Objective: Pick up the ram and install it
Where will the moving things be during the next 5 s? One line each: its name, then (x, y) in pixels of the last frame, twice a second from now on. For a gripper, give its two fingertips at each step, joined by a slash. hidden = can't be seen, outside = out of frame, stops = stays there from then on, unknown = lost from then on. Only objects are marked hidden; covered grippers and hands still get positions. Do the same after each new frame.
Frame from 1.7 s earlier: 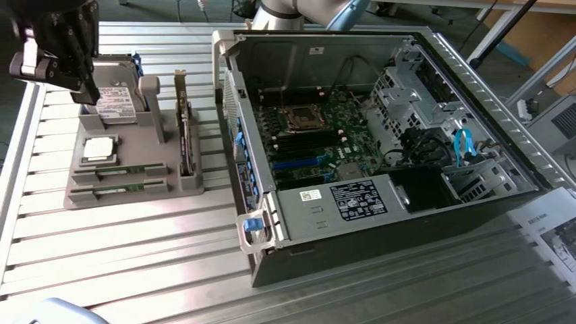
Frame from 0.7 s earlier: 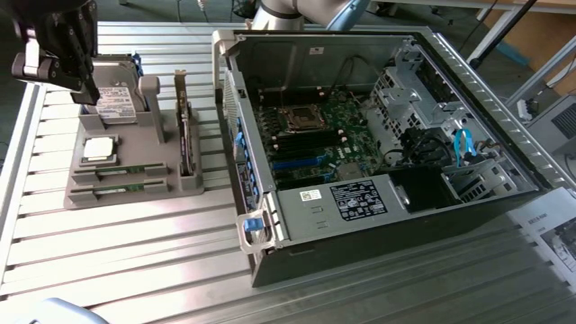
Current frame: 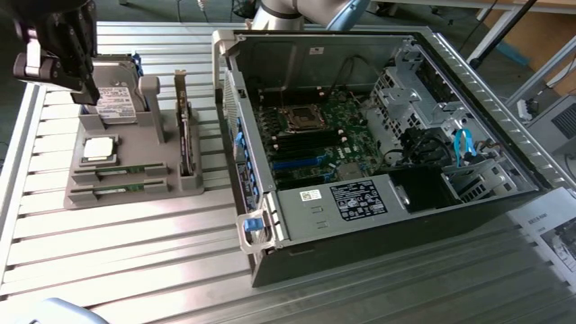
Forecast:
gripper: (89, 99)/(89, 99) (89, 99)/(89, 99) (89, 99)/(89, 99) (89, 99)/(89, 99) (91, 96)/(88, 102) (92, 93)/(87, 105) (92, 94)/(88, 107) (94, 98)/(90, 111) (96, 103)/(92, 116) (98, 108)/(94, 120) (100, 111)/(96, 123)

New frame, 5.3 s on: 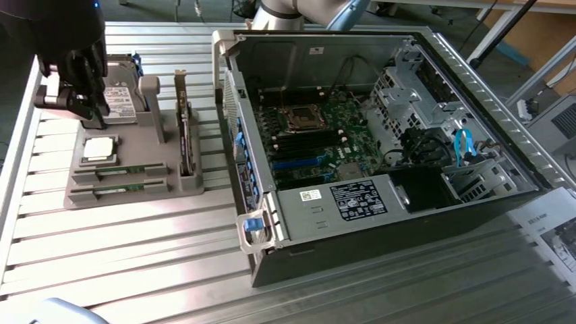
gripper: (100, 113)/(96, 125) (102, 117)/(98, 129) (108, 131)/(104, 142) (110, 135)/(106, 146) (111, 137)/(107, 149) (111, 139)/(108, 151) (112, 141)/(109, 153) (113, 143)/(110, 155) (114, 145)/(111, 157) (115, 147)/(112, 159) (116, 149)/(113, 161)

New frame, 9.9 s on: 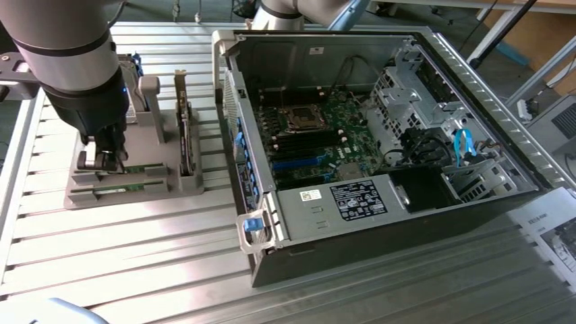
gripper: (119, 160)/(116, 172) (119, 161)/(117, 172) (119, 161)/(117, 172) (120, 161)/(119, 172) (121, 161)/(119, 172) (121, 162)/(119, 173) (122, 164)/(120, 175) (123, 166)/(121, 178) stops

